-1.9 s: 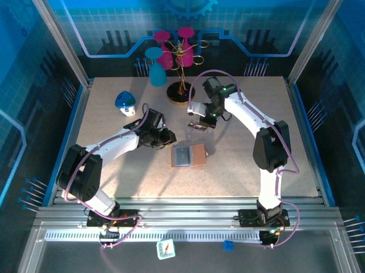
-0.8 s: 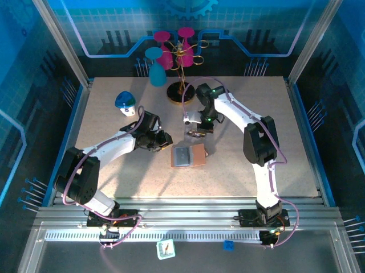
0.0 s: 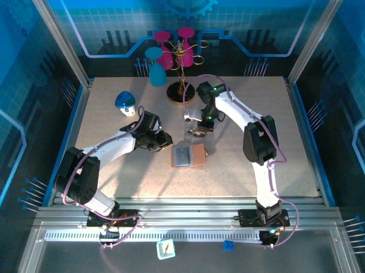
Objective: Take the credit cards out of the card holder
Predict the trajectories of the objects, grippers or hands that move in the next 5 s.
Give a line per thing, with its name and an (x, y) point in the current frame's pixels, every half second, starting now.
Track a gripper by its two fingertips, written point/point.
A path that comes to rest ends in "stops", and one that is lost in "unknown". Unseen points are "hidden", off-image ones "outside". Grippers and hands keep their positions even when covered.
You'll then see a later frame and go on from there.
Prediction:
robot's left gripper: (168, 145)/(171, 143) (168, 145)/(172, 143) (168, 145)/(172, 143) (169, 145)/(172, 143) (170, 145)/(173, 143) (170, 145)/(173, 143) (172, 148)/(175, 146) (173, 153)/(174, 152) (173, 156)/(174, 156) stops
robot's right gripper: (200, 132)/(200, 132) (202, 131)/(202, 131) (202, 131)/(202, 129) (201, 130)/(202, 126) (200, 131)/(201, 125) (200, 127)/(201, 121) (192, 133)/(196, 129) (182, 148)/(185, 148) (181, 153)/(185, 154) (182, 156)/(186, 156) (185, 158)/(189, 159)

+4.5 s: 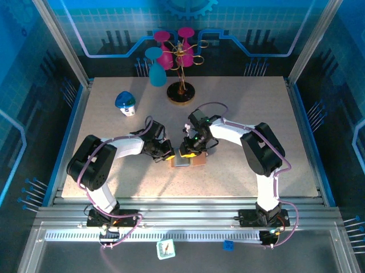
robot's left gripper: (173, 156)/(174, 156) (173, 156)/(174, 156) (172, 156)/(173, 155) (178, 151)/(180, 149) (176, 156)/(181, 153) (178, 155)/(182, 153) (182, 153)/(186, 150) (193, 152)/(195, 151) (197, 150)/(198, 150) (195, 152)/(202, 148) (193, 152)/(202, 147)
robot's right gripper: (182, 156)/(186, 156) (185, 158)/(189, 159) (185, 158)/(189, 159) (184, 158)/(188, 159) (185, 158)/(188, 159) (185, 157)/(188, 159) (189, 147)/(193, 148) (196, 145)/(199, 146) (198, 145)/(202, 146) stops

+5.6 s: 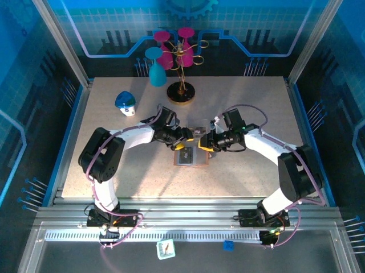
robot's left gripper: (184, 146)/(192, 140) (181, 147)/(187, 143) (181, 148)/(187, 144) (186, 151)/(189, 149) (185, 156)/(187, 155) (185, 155)/(187, 154) (184, 156)/(186, 155) (184, 156)/(185, 155) stops
robot's right gripper: (199, 146)/(202, 148) (193, 160)/(196, 161) (197, 159)/(201, 160) (192, 151)/(196, 152) (198, 148)/(202, 149) (202, 157)/(205, 158) (197, 152)/(201, 153) (191, 149)/(194, 150) (189, 152)/(192, 153) stops

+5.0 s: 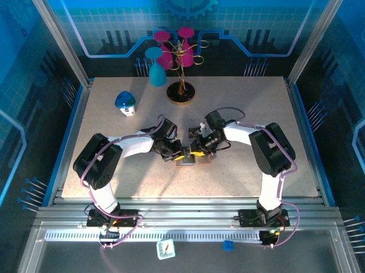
black credit card: (188, 155) (188, 155) (188, 155) (188, 155) (189, 155) (189, 155) (189, 155) (190, 155) (191, 155) (193, 155) (197, 154)
robot's right gripper: (191, 153)/(194, 154) (191, 150)/(194, 152) (192, 153)/(196, 154) (193, 154)/(196, 155) (192, 155)/(196, 156) (192, 155)/(196, 156) (192, 155)/(195, 157) (193, 155)/(196, 156) (194, 155)/(195, 156) (197, 155)/(198, 155) (201, 155)/(202, 155)

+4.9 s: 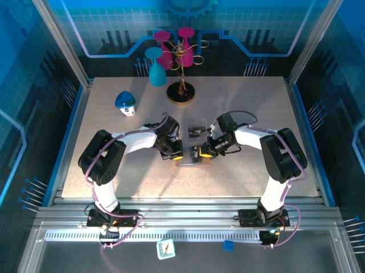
black credit card: (197, 154) (198, 155) (201, 155) (200, 154) (201, 152) (202, 144) (201, 132) (200, 128) (199, 129) (198, 132) (198, 134)
robot's left gripper: (180, 157)/(181, 157) (180, 157)/(181, 157) (180, 157)/(181, 157) (179, 156)/(182, 155) (179, 155)/(182, 154) (174, 147)/(177, 145) (166, 145)/(170, 142) (165, 143)/(169, 140) stops
robot's right gripper: (201, 154)/(201, 155) (203, 156)/(204, 156) (204, 155)/(205, 155) (201, 152)/(202, 153) (201, 153)/(201, 153) (204, 144)/(204, 144) (203, 127)/(203, 126) (204, 124)/(204, 124) (201, 126)/(201, 126) (201, 128)/(201, 128) (200, 133)/(200, 133)

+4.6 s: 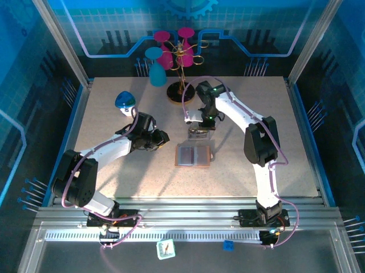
robot's left gripper: (165, 143)/(168, 140) (164, 143)/(168, 140) (165, 143)/(168, 140) (170, 148)/(173, 145) (175, 148)/(178, 145) (176, 150)/(179, 148) (177, 155)/(177, 154) (176, 156)/(177, 155) (176, 156)/(176, 156) (176, 157)/(176, 156) (175, 153)/(177, 151)
robot's right gripper: (201, 130)/(201, 130) (200, 132)/(200, 132) (199, 129)/(199, 126) (198, 127)/(200, 124) (196, 138)/(198, 138) (191, 146)/(193, 146) (187, 149)/(189, 150) (184, 153)/(188, 154) (185, 155)/(190, 157) stops

